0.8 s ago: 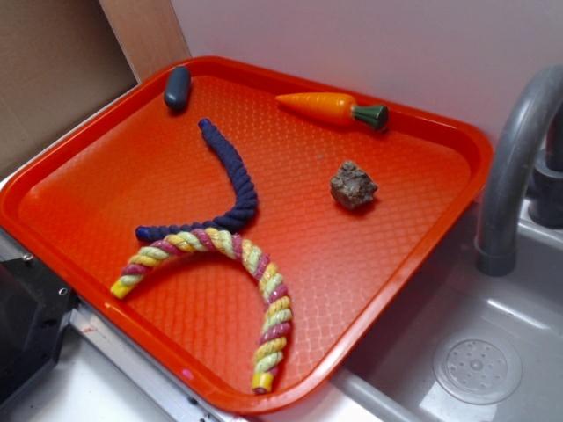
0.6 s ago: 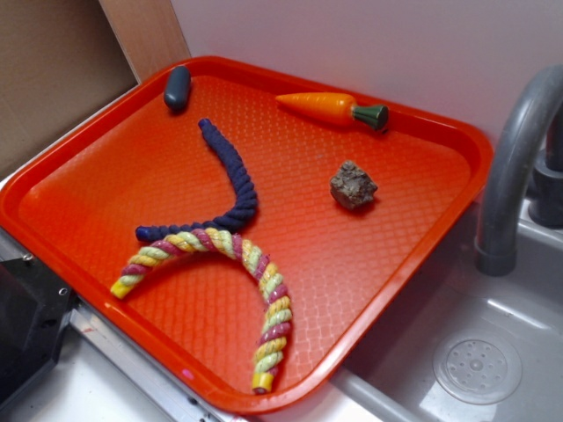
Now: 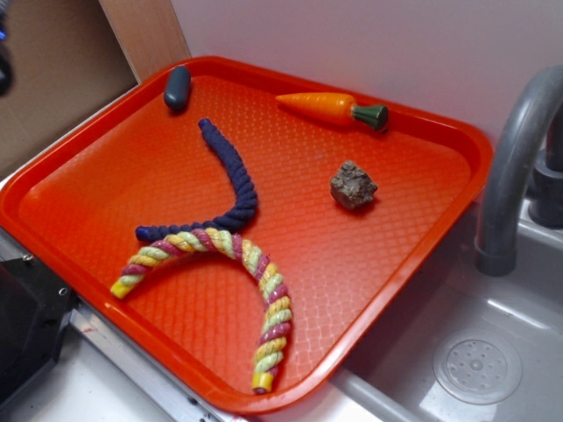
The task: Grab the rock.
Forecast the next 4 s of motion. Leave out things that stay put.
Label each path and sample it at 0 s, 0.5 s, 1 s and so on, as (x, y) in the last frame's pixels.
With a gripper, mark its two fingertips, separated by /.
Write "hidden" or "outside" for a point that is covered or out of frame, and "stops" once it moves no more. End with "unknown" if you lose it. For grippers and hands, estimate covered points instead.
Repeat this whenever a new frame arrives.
brown rock: (353, 186) (353, 186) (353, 186) (354, 185) (359, 185) (364, 184) (292, 134) (220, 84) hidden
robot's right gripper: (7, 29)/(17, 61) (175, 55)/(163, 98) (328, 90)/(295, 142) (379, 134)/(335, 183) (383, 155)/(336, 201) (400, 182)/(364, 216) (335, 150)/(312, 182) (205, 57)/(204, 82) (119, 22)/(144, 35)

